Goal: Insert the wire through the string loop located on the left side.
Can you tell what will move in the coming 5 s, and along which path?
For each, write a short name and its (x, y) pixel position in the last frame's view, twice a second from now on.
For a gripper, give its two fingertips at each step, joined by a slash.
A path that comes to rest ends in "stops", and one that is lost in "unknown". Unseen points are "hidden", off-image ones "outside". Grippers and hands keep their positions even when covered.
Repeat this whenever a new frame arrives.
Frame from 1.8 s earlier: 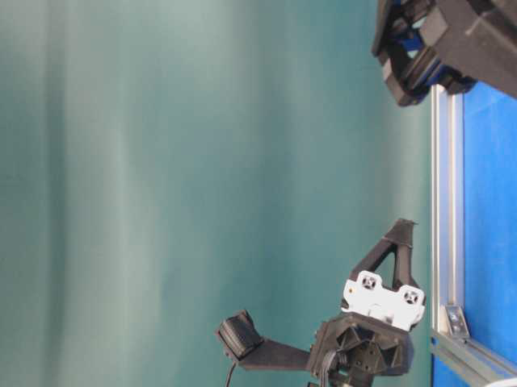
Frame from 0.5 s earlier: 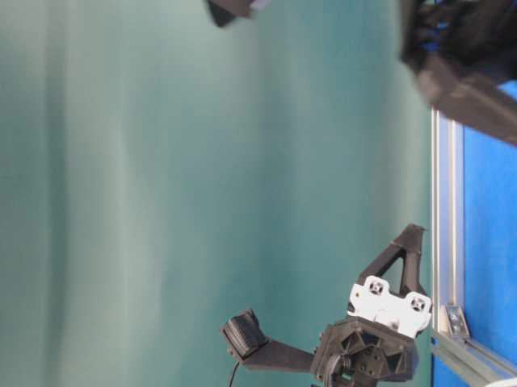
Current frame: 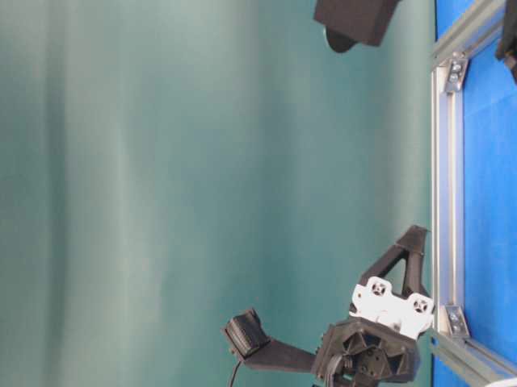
black USB wire: hidden hidden hidden hidden hidden hidden hidden (511, 230) (502, 236) (498, 271) (508, 320)
right gripper: outside outside outside outside outside outside outside (515, 173)/(510, 176) (506, 197)/(499, 199) (503, 241)/(495, 244) (511, 272)/(507, 274)

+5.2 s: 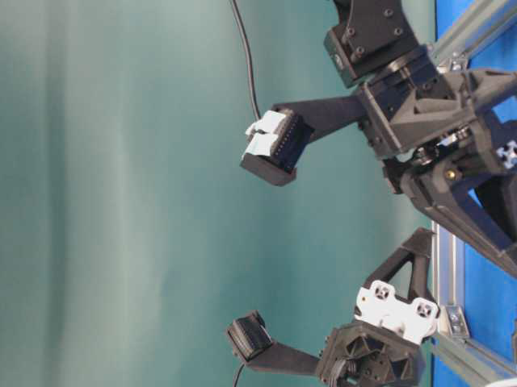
black USB wire: (515, 339) (515, 339) (515, 339) (515, 339) (514, 339) (510, 364) (504, 380) stops
left gripper: (433, 232)/(424, 228) (433, 232)/(424, 228) (433, 232)/(424, 228) (433, 232)/(424, 228) (433, 232)/(424, 228) (433, 232)/(424, 228) (432, 236)/(423, 232) (427, 251)/(418, 247) (423, 337)/(413, 333) (422, 381)/(412, 376) outside
right gripper: (515, 276)/(515, 278) (515, 276)/(515, 278) (515, 276)/(515, 278) (515, 276)/(515, 278) (515, 277)/(514, 280) (515, 332)/(510, 335) (510, 372)/(502, 374) (510, 376)/(502, 378) stops

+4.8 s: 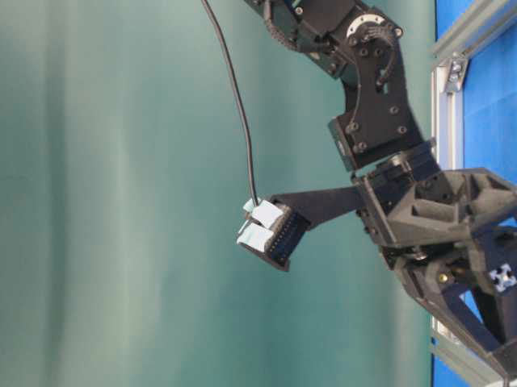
black USB wire: (506, 382) (507, 381) (508, 381) (508, 381) (508, 381) (508, 381) (510, 380) (513, 378) (507, 361) (503, 360) (506, 367)
right gripper: (511, 376)/(504, 378) (513, 375)/(506, 377) (513, 375)/(506, 377) (514, 375)/(506, 377) (514, 375)/(507, 377) (514, 375)/(507, 377) (515, 372)/(509, 375) (515, 369)/(511, 371) (515, 339)/(509, 352) stops

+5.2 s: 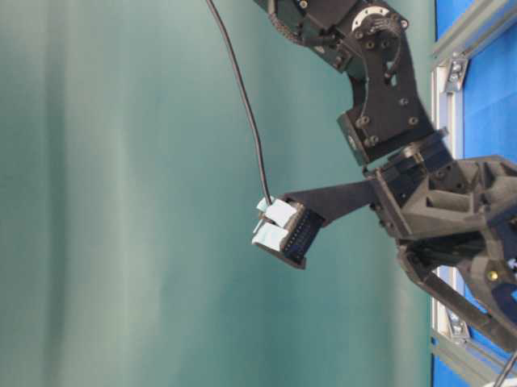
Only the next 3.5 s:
right gripper: (515, 337)/(511, 351) (515, 336)/(511, 350) (515, 336)/(511, 350) (515, 336)/(511, 350) (491, 350)/(483, 360) (428, 373)/(417, 377) (344, 361)/(335, 364) (292, 354)/(285, 356)

